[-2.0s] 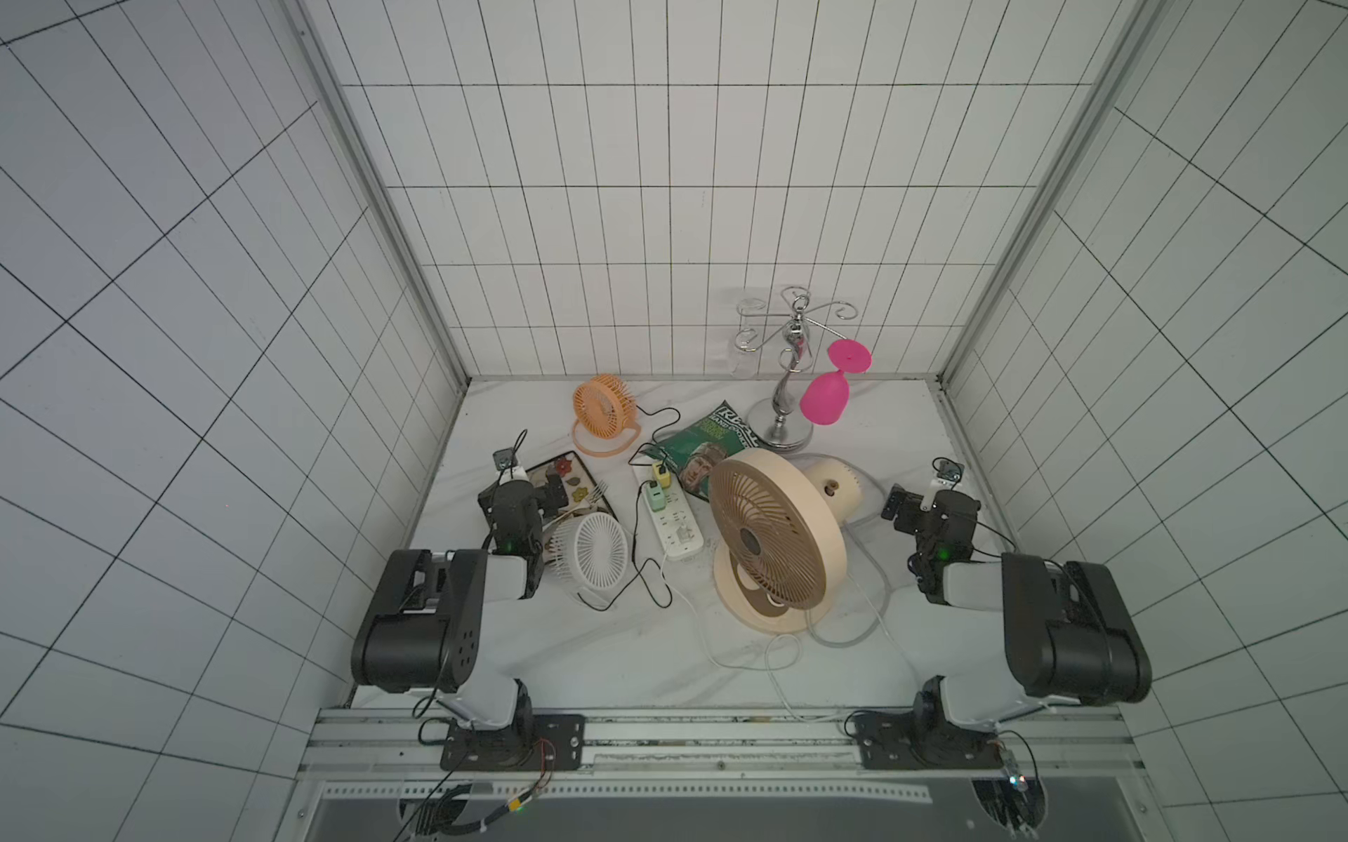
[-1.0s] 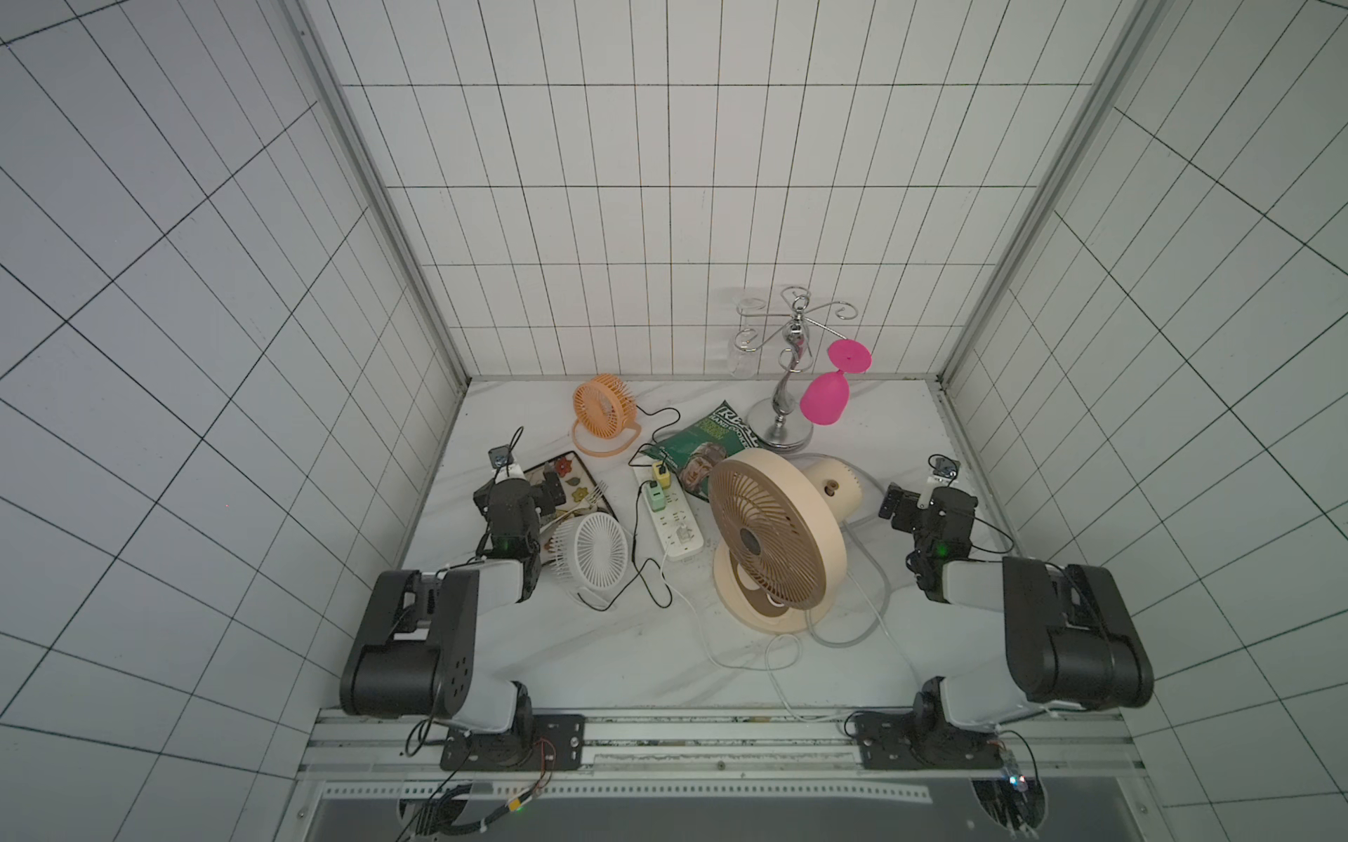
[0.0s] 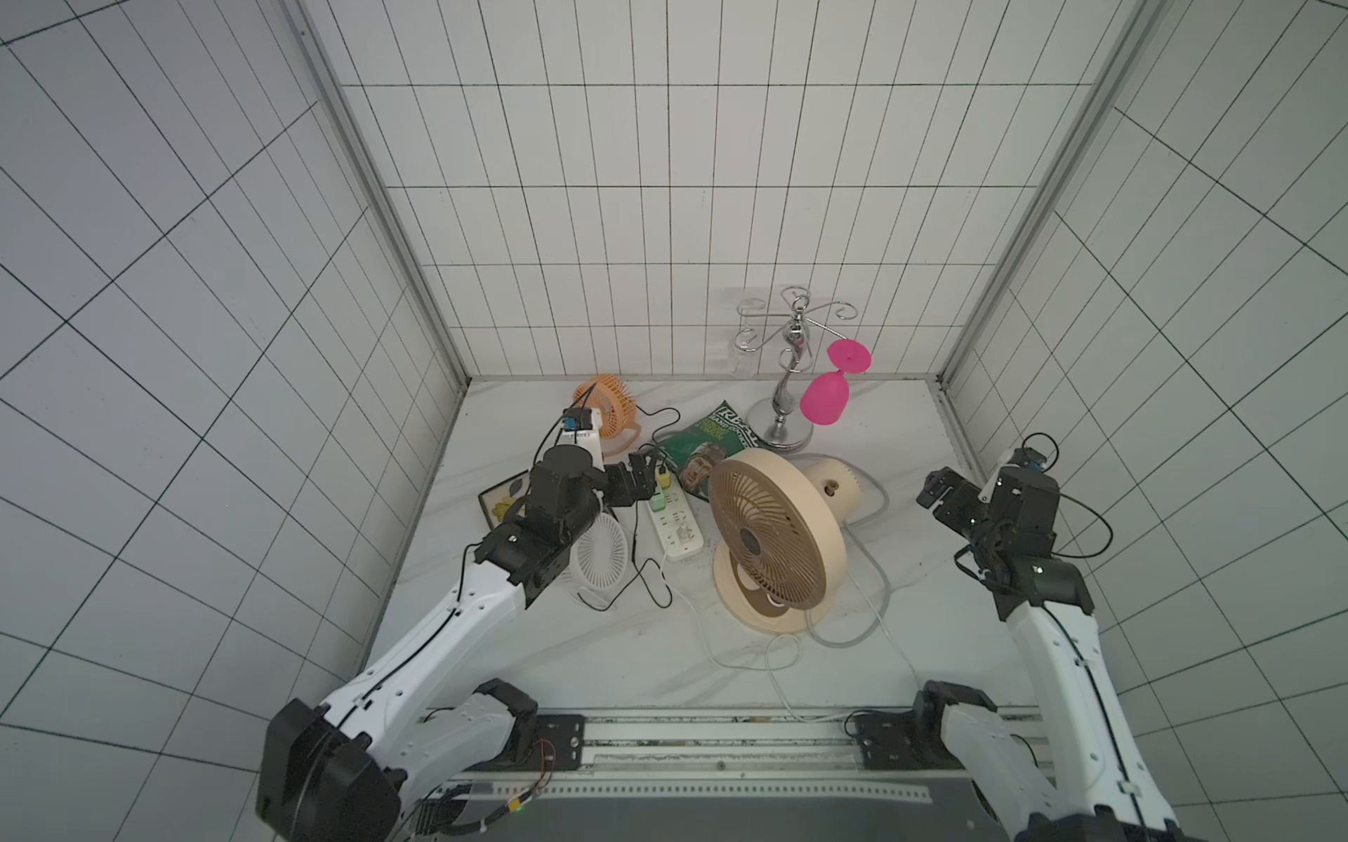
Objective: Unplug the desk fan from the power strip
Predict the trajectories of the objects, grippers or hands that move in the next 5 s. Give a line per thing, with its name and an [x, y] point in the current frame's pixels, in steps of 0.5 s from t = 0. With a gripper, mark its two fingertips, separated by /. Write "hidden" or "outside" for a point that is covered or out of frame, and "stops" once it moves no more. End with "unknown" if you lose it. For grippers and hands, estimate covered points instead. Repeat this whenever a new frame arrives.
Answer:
square floral tray: [546, 512] [546, 512] [546, 512] [546, 512] [546, 512] [546, 512] [546, 512] [548, 488] [539, 478] stops
robot's left gripper: [601, 454]/[651, 450] [626, 501]/[668, 493] [634, 520]/[673, 499] [538, 503]/[578, 464] [508, 578]/[530, 531] [535, 580]/[547, 528] [548, 570]/[551, 519] [541, 541]/[540, 501] [523, 526]/[521, 498] [504, 519]/[506, 473] [567, 516]/[586, 470]
robot's right gripper: [931, 476]/[981, 509] [944, 498]/[991, 540] [908, 406]/[961, 427] [689, 483]/[741, 447] [650, 543]/[696, 499] [658, 542]/[707, 503] [657, 536]/[708, 497] [658, 534]/[709, 496] [657, 536]/[707, 498] [647, 548]/[694, 509] [668, 530]/[721, 497]

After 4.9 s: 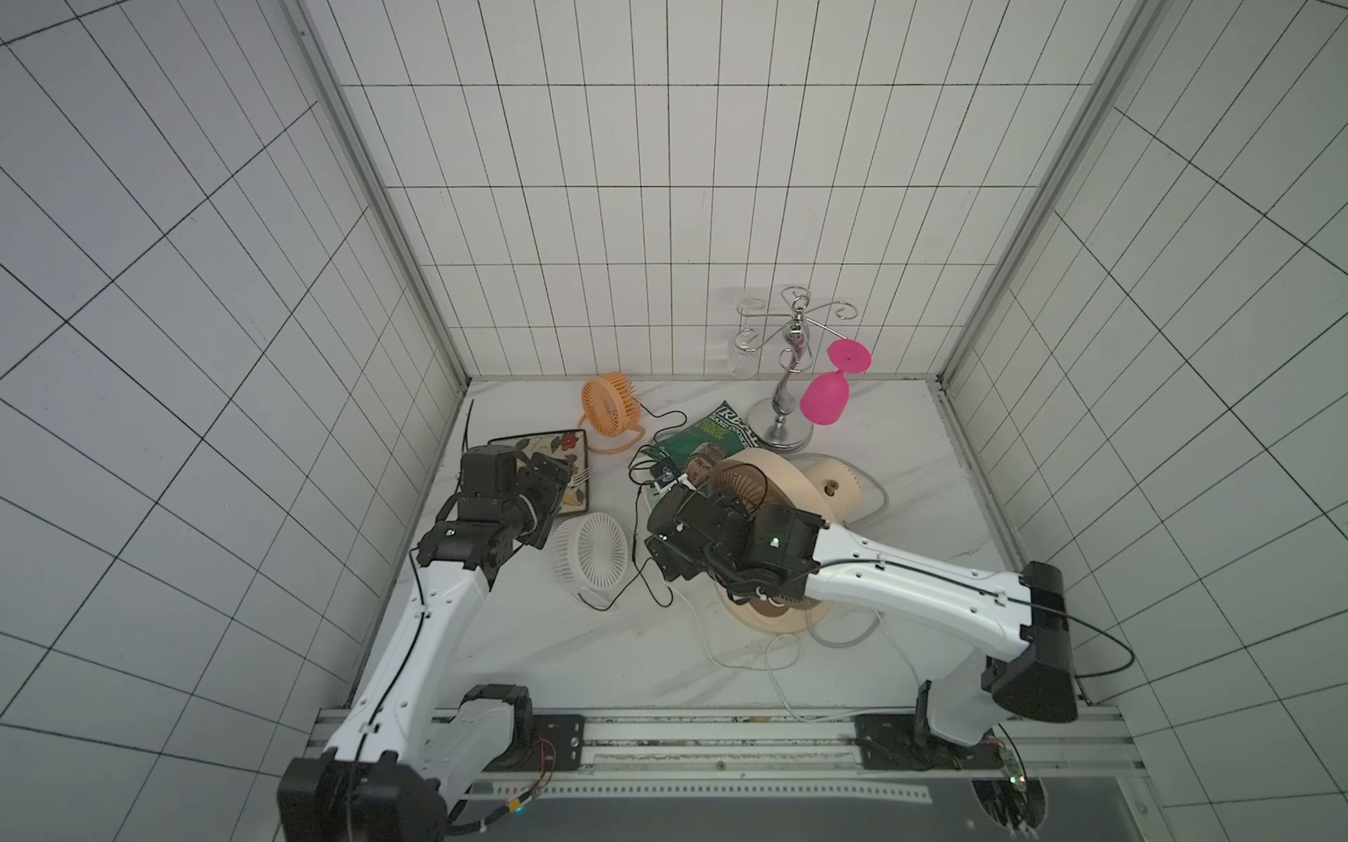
large beige desk fan: [781, 539] [784, 535] [784, 535] [784, 535] [784, 535] [784, 535] [784, 535] [784, 535] [785, 535] [819, 528] [846, 522]
small white fan: [590, 554] [590, 554] [590, 559] [578, 565] [556, 568] [547, 567] [537, 567] stops
robot's left gripper: [551, 512]/[568, 464] [627, 562]/[646, 516] [640, 548]/[655, 505] [622, 561]/[647, 524] [573, 559]/[597, 523] [573, 522]/[597, 485] [538, 514]/[557, 473] [544, 515]/[563, 474] [546, 516]/[564, 475] [550, 518]/[568, 478] [553, 525]/[571, 485]
robot's right gripper: [658, 537]/[709, 503] [683, 519]/[739, 488] [654, 534]/[707, 492] [644, 541]/[695, 496] [641, 546]/[690, 501] [643, 596]/[672, 556] [678, 599]/[699, 571] [698, 596]/[715, 577] [709, 596]/[726, 580] [743, 578]/[760, 566] [774, 567]/[793, 557]

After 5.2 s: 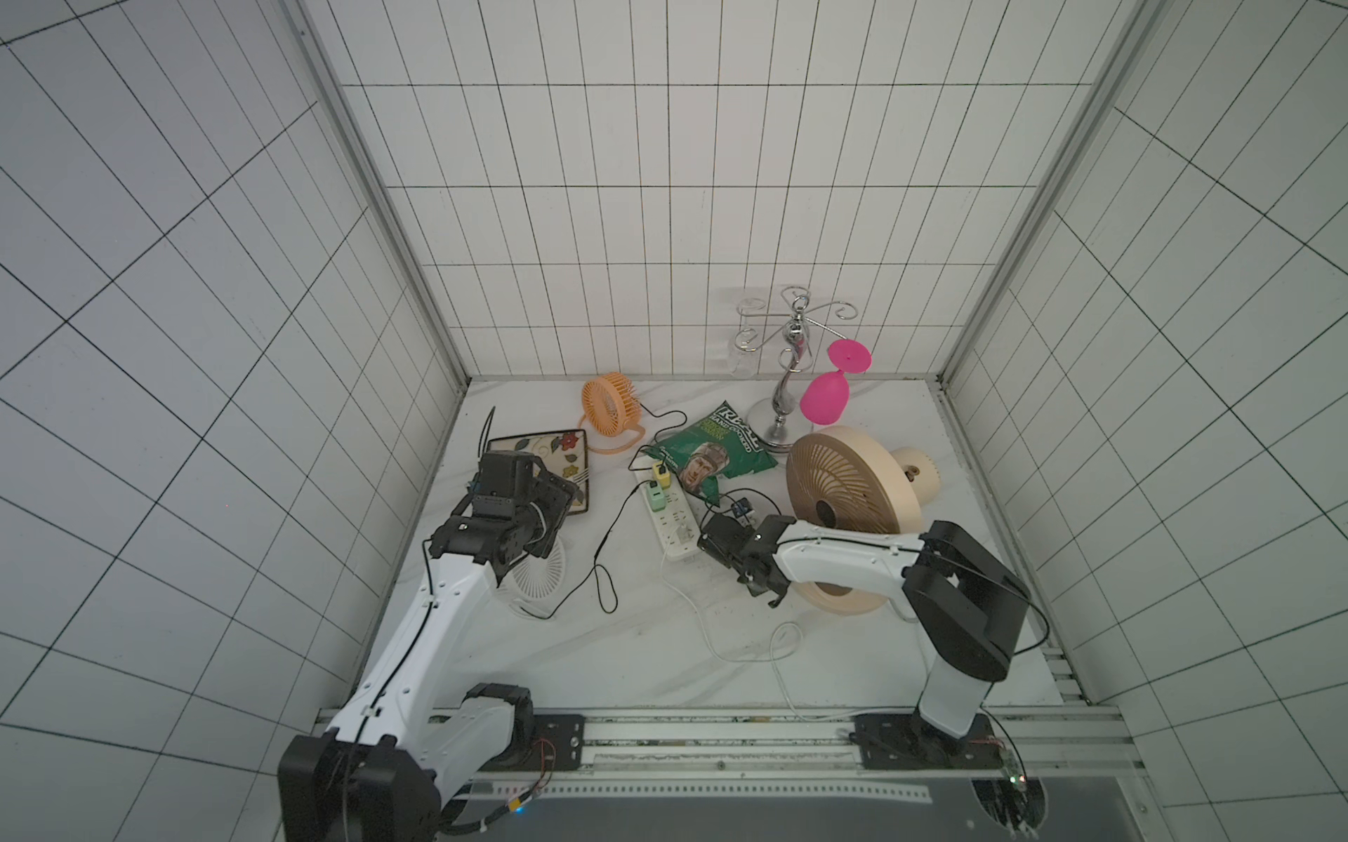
robot's left gripper: [555, 525]/[573, 486] [561, 533]/[578, 494] [561, 537]/[578, 497] [562, 536]/[579, 497] [597, 546]/[617, 511] [627, 567]/[642, 543] [642, 562]/[657, 542] [651, 560]/[664, 546] [661, 555]/[672, 544] stops
robot's right gripper: [767, 567]/[790, 556] [694, 520]/[731, 508] [672, 528]/[705, 518] [678, 530]/[696, 525] [680, 532]/[687, 530] [679, 549]/[685, 546] [679, 550]/[685, 547] [679, 550]/[685, 547] [681, 548]/[687, 545] [686, 542]/[692, 540] [699, 518]/[705, 516]

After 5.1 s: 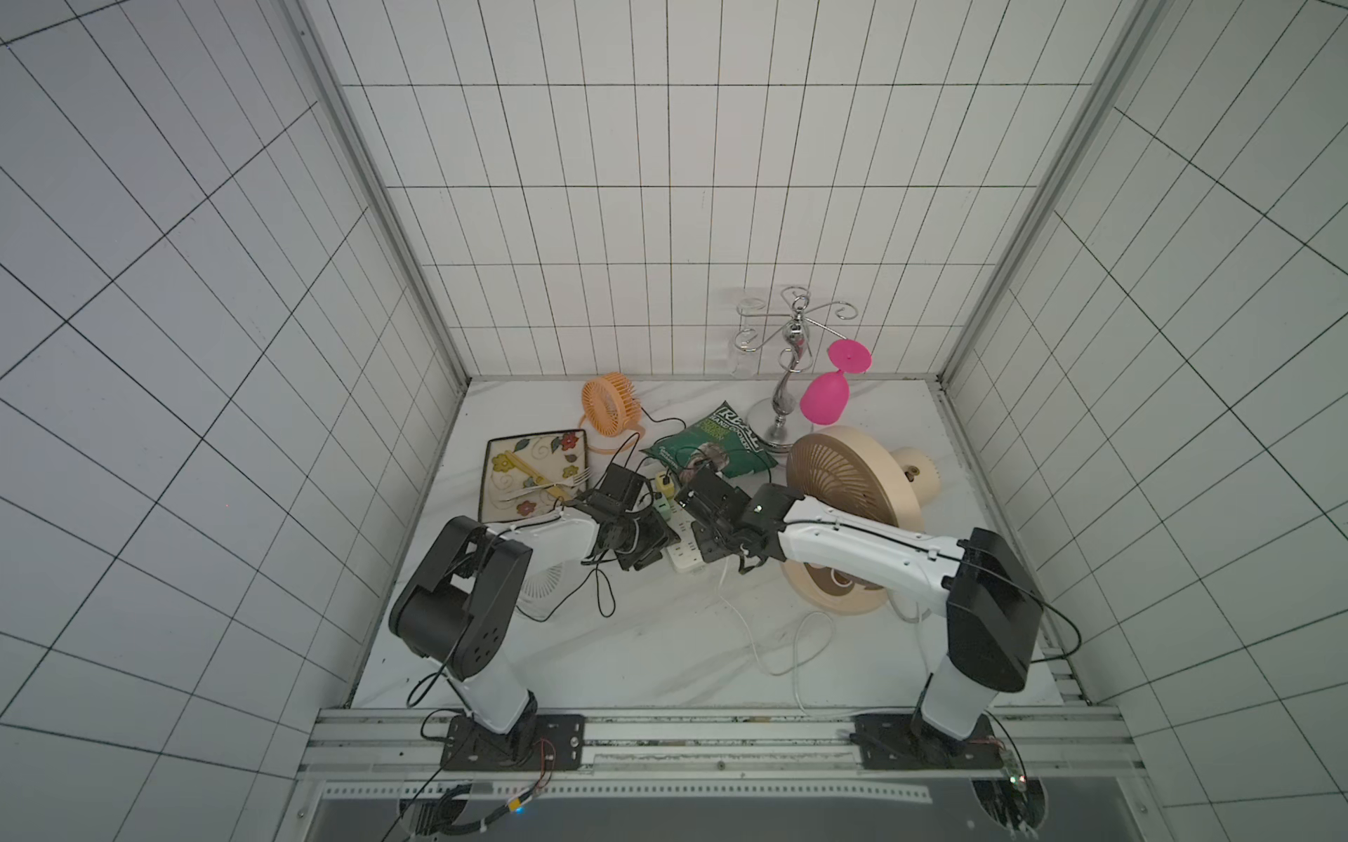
robot's left gripper: [661, 556]/[678, 541] [656, 534]/[676, 517] [599, 515]/[615, 492] [589, 507]/[603, 485] [584, 501]/[598, 480] [582, 502]/[595, 480] [581, 502]/[595, 480] [578, 505]/[591, 483] [606, 516]/[621, 497] [626, 527]/[639, 511] [644, 531]/[655, 516]
robot's right gripper: [714, 532]/[720, 530] [753, 545]/[758, 543] [738, 554]/[767, 540] [679, 531]/[713, 515] [663, 521]/[689, 511] [655, 514]/[673, 506] [654, 508]/[667, 501] [654, 519]/[666, 512] [667, 538]/[678, 530] stops

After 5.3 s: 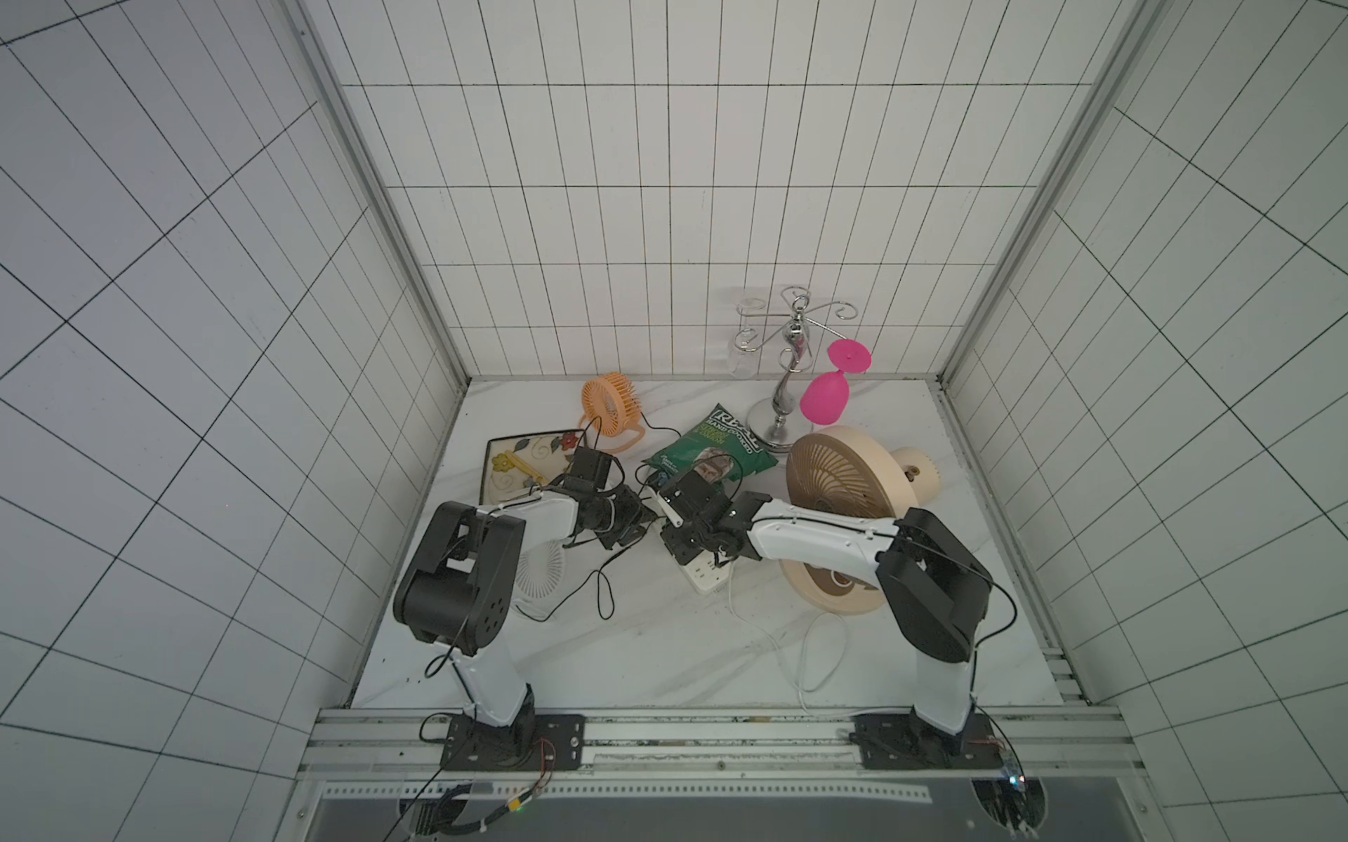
green plug adapter: hidden hidden hidden [682, 535] [682, 535] [669, 542] [653, 550] [623, 563] [600, 574] stops
robot's left gripper: [647, 530]/[657, 518] [648, 530]/[659, 518] [653, 532]/[663, 521] [657, 534]/[668, 522] [658, 536]/[669, 523] [657, 535]/[669, 521] [625, 483]/[647, 462] [531, 481]/[551, 453] [516, 495]/[537, 467] [523, 491]/[544, 463] [571, 502]/[590, 477]
robot's right gripper: [666, 539]/[677, 530] [667, 537]/[678, 529] [674, 539]/[686, 530] [681, 539]/[692, 530] [683, 540]/[695, 531] [667, 493]/[679, 485] [665, 552]/[677, 541] [617, 571]/[627, 561] [597, 572]/[618, 556] [618, 540]/[652, 516] [669, 511]/[705, 495]

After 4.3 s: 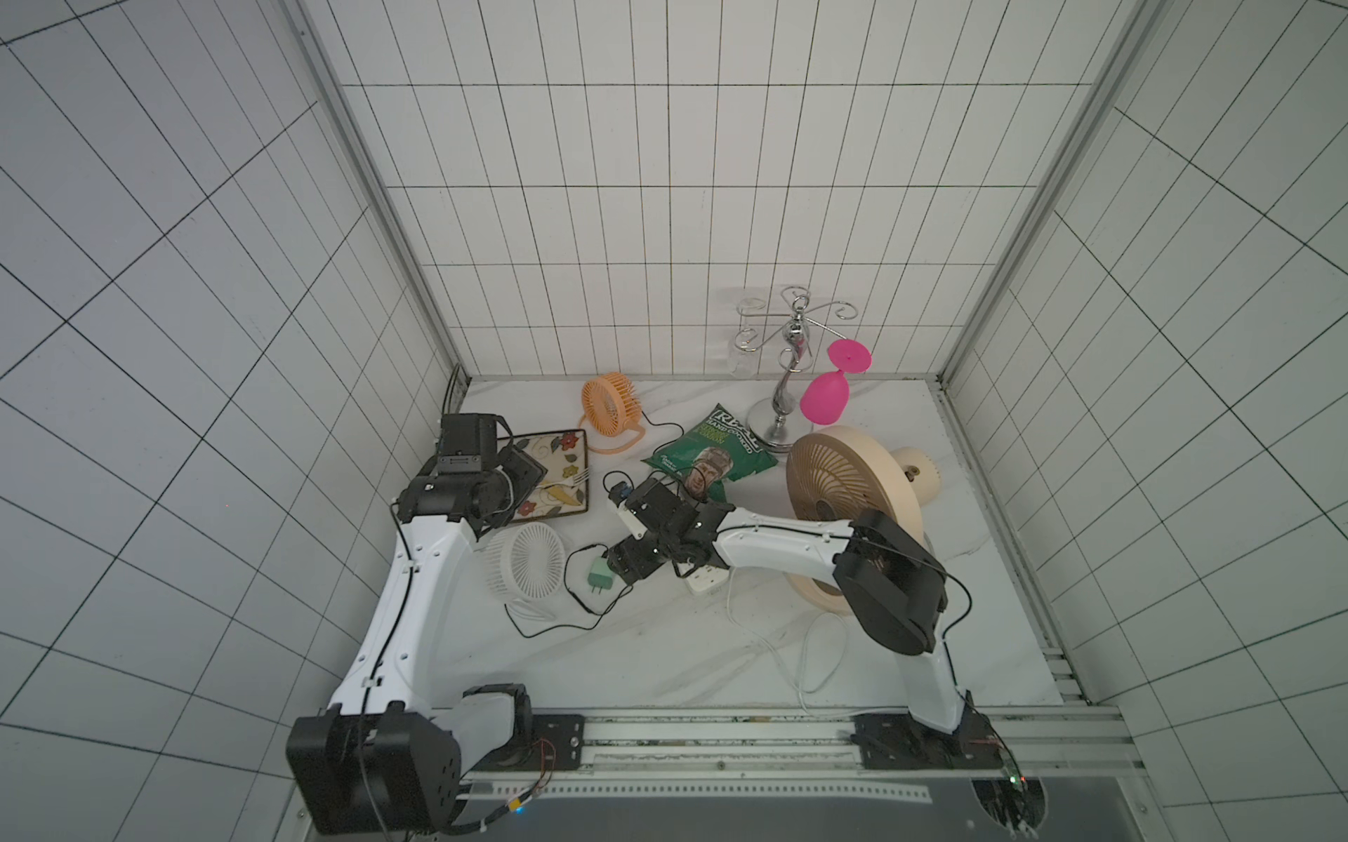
robot's left gripper: [517, 495]/[538, 467] [551, 498]/[571, 472] [577, 506]/[596, 481] [579, 510]/[598, 485] [595, 523]/[615, 498] [634, 535]/[651, 515] [648, 548]/[664, 531] [654, 545]/[670, 530] [658, 543]/[674, 529] [657, 544]/[674, 530] [643, 538]/[663, 523]
robot's right gripper: [609, 565]/[640, 542] [649, 518]/[684, 498] [670, 516]/[706, 501] [664, 509]/[689, 499] [668, 512]/[680, 506] [670, 530]/[682, 524] [671, 534]/[682, 527] [676, 529]/[688, 521] [683, 526]/[695, 518] [682, 483]/[696, 476] [719, 527]/[732, 519]

